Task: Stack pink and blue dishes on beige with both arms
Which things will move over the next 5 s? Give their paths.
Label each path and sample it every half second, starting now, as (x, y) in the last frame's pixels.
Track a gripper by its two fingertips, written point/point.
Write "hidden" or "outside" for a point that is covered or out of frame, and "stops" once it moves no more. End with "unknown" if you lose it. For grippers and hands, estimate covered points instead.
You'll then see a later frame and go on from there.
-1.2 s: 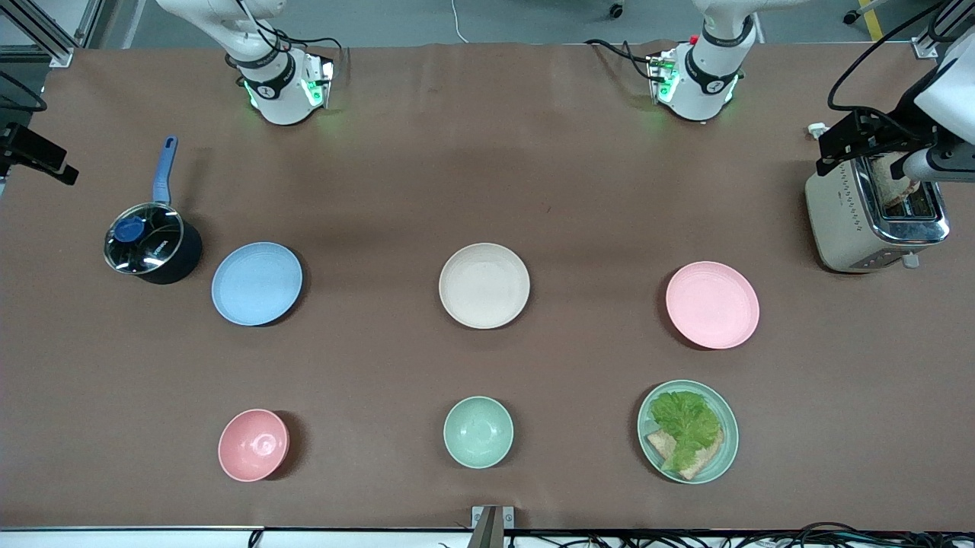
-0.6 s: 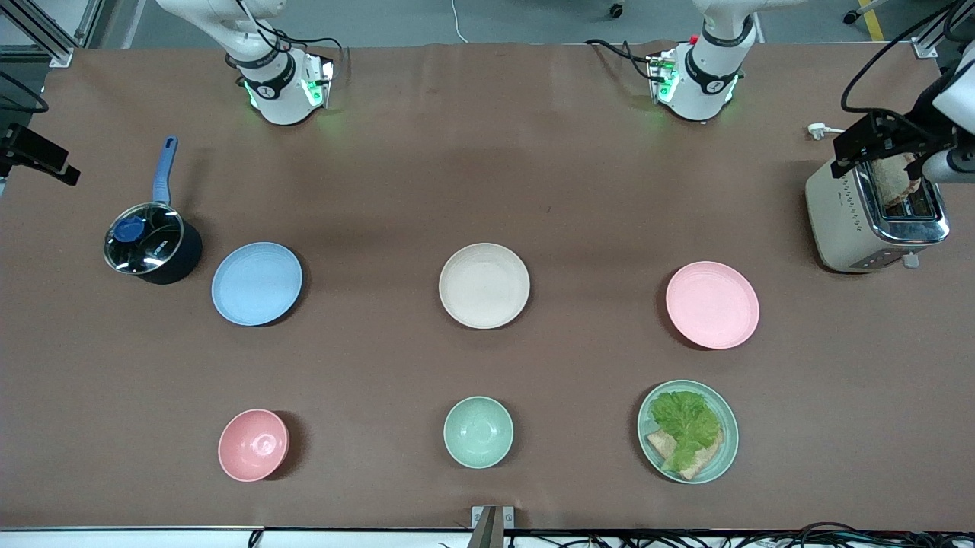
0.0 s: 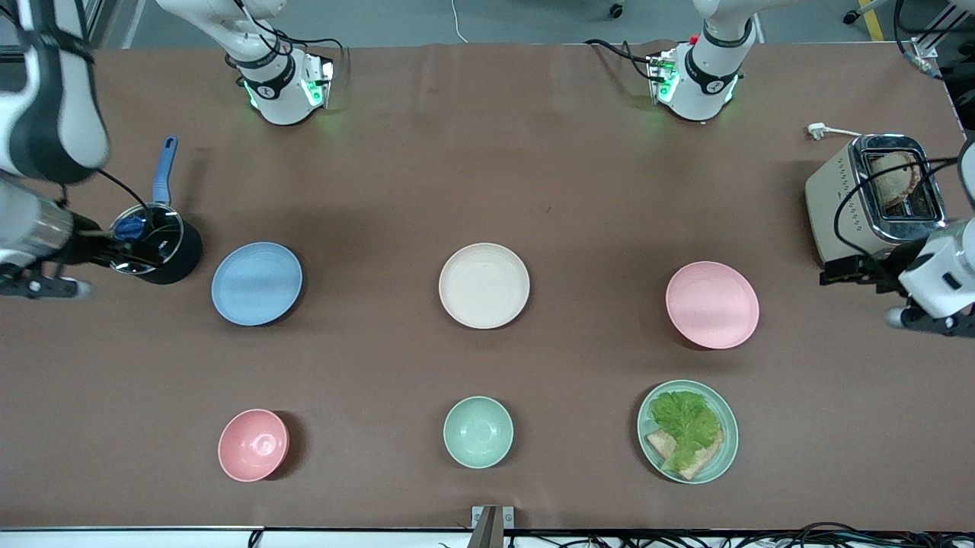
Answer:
pink plate: (711, 304) (711, 304) (711, 304) (711, 304) (713, 311) (661, 304) (563, 290) (517, 286) (486, 283) stops
blue plate: (256, 283) (256, 283) (256, 283) (256, 283) (257, 283) (246, 286) (221, 297) (292, 299) (388, 298) (445, 285) (477, 280)
robot's left gripper: (824, 278)/(876, 285) (785, 305)/(820, 319) (756, 314)/(778, 325) (746, 318)/(759, 324) (750, 324)/(751, 325) (714, 315)/(715, 316) (606, 294)/(608, 295) (543, 283)/(545, 283) (521, 281)/(533, 282) (560, 313)/(606, 313) (688, 291)/(749, 288)
robot's right gripper: (107, 259)/(155, 260) (179, 290)/(218, 286) (200, 291)/(231, 286) (216, 287)/(240, 282) (223, 285)/(228, 284) (214, 285)/(217, 285) (169, 289)/(171, 289) (246, 301)/(248, 302) (346, 283)/(348, 284) (412, 266)/(415, 266) (441, 262)/(443, 262)

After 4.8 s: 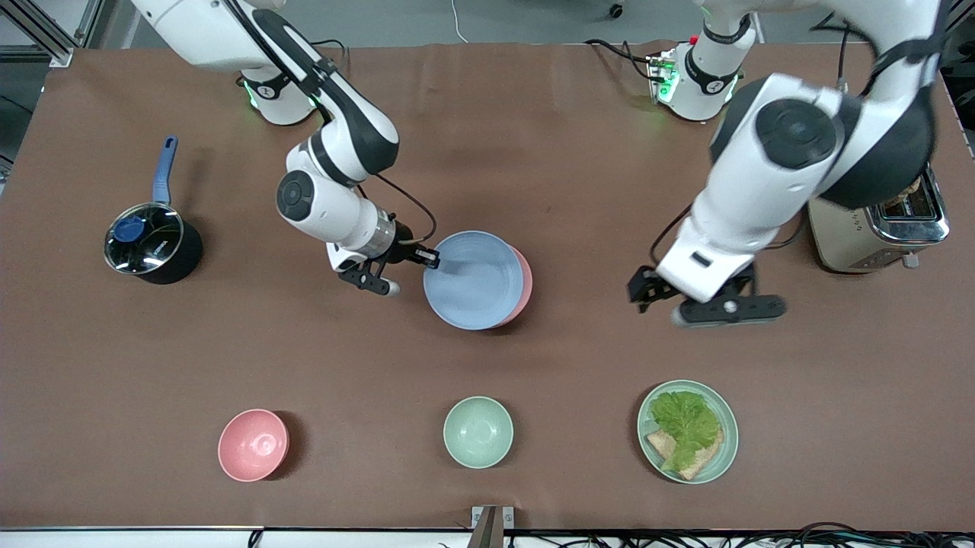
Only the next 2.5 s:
robot's left gripper: (642, 307)/(699, 304) (745, 269)/(810, 270) (782, 254)/(848, 255) (795, 241)/(865, 243) (825, 200)/(895, 202) (824, 193)/(895, 196)
robot's right gripper: (434, 263)/(437, 263) (444, 262)/(447, 263) (433, 263)/(453, 269) (259, 264)/(301, 279) (48, 217)/(106, 230) outside/(46, 186)

